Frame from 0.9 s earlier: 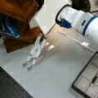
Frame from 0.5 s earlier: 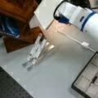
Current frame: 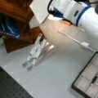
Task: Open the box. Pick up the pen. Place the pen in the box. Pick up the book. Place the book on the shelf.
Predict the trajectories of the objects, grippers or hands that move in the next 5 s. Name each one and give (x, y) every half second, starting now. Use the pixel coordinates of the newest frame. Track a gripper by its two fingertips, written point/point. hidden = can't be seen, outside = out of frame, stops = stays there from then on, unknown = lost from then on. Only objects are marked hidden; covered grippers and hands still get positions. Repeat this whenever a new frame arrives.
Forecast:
white book: (45, 4) (40, 4) (35, 4) (30, 4) (27, 4) (27, 4) (27, 7) (28, 8) stops
gripper: outside outside outside outside outside outside outside outside outside (44, 3)/(58, 9) (50, 14)/(66, 22)

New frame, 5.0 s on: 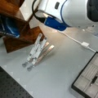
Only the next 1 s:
gripper: (50, 14)/(66, 22) (47, 21)/(63, 28) (50, 23)/(66, 29)

